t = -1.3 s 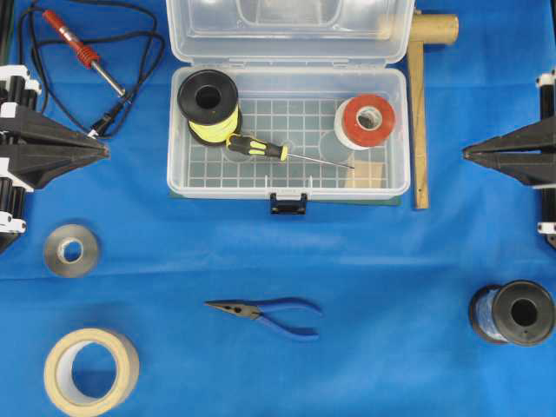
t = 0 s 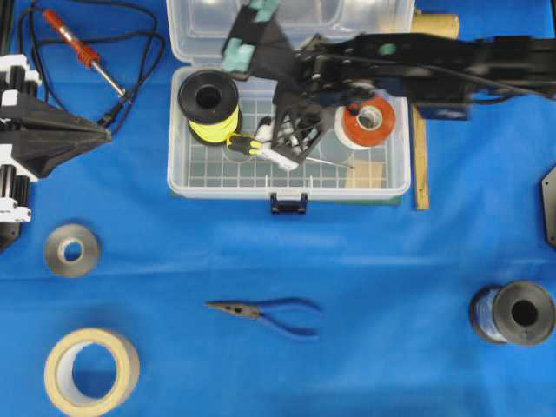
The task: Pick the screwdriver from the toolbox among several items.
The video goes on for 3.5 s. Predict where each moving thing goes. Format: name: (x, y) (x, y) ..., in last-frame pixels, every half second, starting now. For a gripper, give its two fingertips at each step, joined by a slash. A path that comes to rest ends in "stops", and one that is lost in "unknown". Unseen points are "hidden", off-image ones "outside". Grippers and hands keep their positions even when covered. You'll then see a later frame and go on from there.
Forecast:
yellow and black screwdriver: (287, 152) (288, 149) (295, 137) (305, 205) (290, 260) (278, 288) stops
robot's left gripper: (101, 134)/(101, 140) (101, 129)/(101, 135) (103, 123)/(103, 129) (104, 122)/(104, 128) (102, 122)/(102, 128) (104, 124)/(104, 130) stops
robot's right gripper: (262, 141)/(285, 100) (260, 162)/(281, 126) (268, 143)/(278, 126) (283, 179)/(293, 157) (260, 283)/(265, 261) (249, 299)/(257, 268) (257, 279)/(271, 222) (381, 238)/(387, 173)

